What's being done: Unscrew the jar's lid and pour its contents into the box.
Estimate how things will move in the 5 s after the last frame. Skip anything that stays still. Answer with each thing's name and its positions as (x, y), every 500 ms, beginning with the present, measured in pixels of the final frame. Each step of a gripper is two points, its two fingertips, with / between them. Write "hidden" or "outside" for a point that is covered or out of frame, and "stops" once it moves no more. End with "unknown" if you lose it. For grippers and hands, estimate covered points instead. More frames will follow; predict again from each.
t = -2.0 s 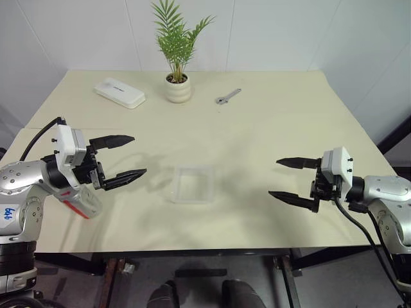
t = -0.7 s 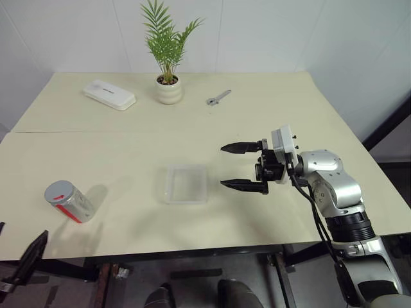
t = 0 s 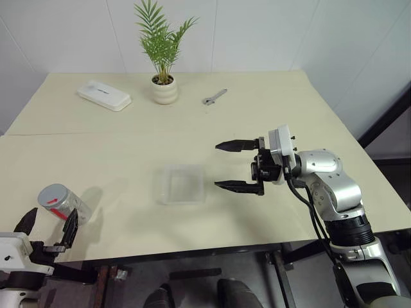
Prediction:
silver jar with red stripe: (66, 207) (66, 207) (78, 197) (123, 175) (174, 171) (178, 175) (182, 181) (186, 185) (172, 175) (171, 175) (170, 171)
gray lid with red arrow: (53, 196) (53, 196) (69, 187) (117, 161) (171, 153) (175, 159) (180, 165) (184, 169) (169, 160) (168, 158) (167, 156)
left gripper: (37, 207)/(76, 208) (51, 193)/(89, 191) (64, 186)/(96, 183) (119, 163)/(140, 169) (181, 158)/(189, 173) (186, 162)/(194, 180) (193, 168)/(199, 187) (198, 171)/(204, 193) (181, 161)/(189, 180) (180, 160)/(189, 178) (179, 157)/(186, 176)
right gripper: (215, 147)/(214, 184) (213, 146)/(212, 182) (212, 142)/(209, 178) (195, 136)/(189, 170) (165, 130)/(156, 162) (165, 143)/(162, 174) (166, 152)/(170, 182) (166, 158)/(176, 186) (156, 143)/(159, 180) (155, 137)/(152, 171) (157, 138)/(155, 171)

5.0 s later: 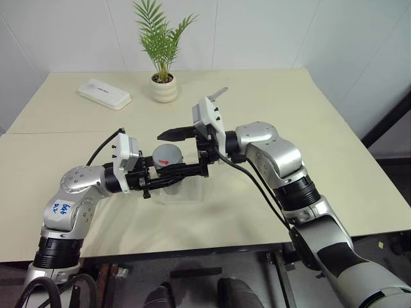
right gripper: (157, 138)/(155, 171) (203, 121)/(201, 149) (168, 132)/(167, 165) (155, 142)/(151, 173) (164, 137)/(159, 166) (213, 117)/(204, 139) (162, 133)/(160, 167) (153, 141)/(150, 172) (162, 139)/(159, 169) (196, 133)/(196, 162) (178, 136)/(176, 166)

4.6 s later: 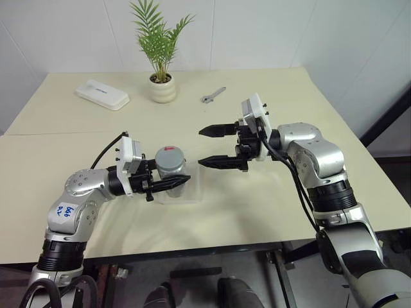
silver jar with red stripe: (173, 173) (173, 175) (174, 175) (173, 172) (174, 174) (173, 174) (172, 173) (167, 171) (154, 157) (159, 153) (149, 143)
gray lid with red arrow: (170, 157) (171, 158) (171, 159) (171, 156) (171, 158) (171, 157) (174, 146) (199, 113) (255, 150) (258, 165) (260, 165)
left gripper: (182, 158)/(191, 176) (183, 159)/(192, 178) (184, 159)/(192, 178) (183, 157)/(191, 175) (184, 158)/(192, 177) (183, 158)/(192, 176) (182, 157)/(191, 176) (176, 155)/(186, 173) (162, 143)/(174, 157) (166, 139)/(179, 152) (156, 130)/(166, 146)
right gripper: (198, 133)/(198, 162) (173, 137)/(171, 167) (155, 139)/(152, 171) (168, 137)/(166, 167) (170, 139)/(173, 172) (165, 141)/(166, 169) (164, 134)/(163, 157) (192, 100)/(188, 120) (257, 139)/(244, 150) (266, 140)/(250, 155) (236, 147)/(227, 173)

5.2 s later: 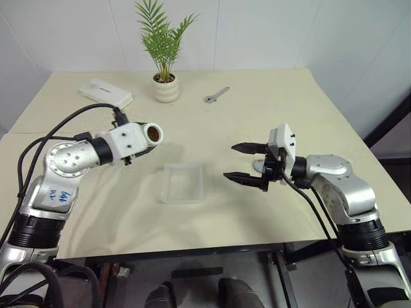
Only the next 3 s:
silver jar with red stripe: (141, 139) (146, 137) (151, 134) (130, 138) (95, 147) (78, 152) (76, 153)
left gripper: (149, 126)/(157, 144) (155, 131)/(163, 137) (161, 137)/(170, 130) (135, 138)/(144, 126) (87, 140)/(106, 137) (65, 149)/(92, 150) (68, 165)/(97, 177)
right gripper: (231, 148)/(223, 174) (229, 146)/(220, 171) (227, 144)/(216, 169) (226, 147)/(217, 172) (227, 150)/(221, 178) (226, 151)/(221, 180) (231, 153)/(227, 183)

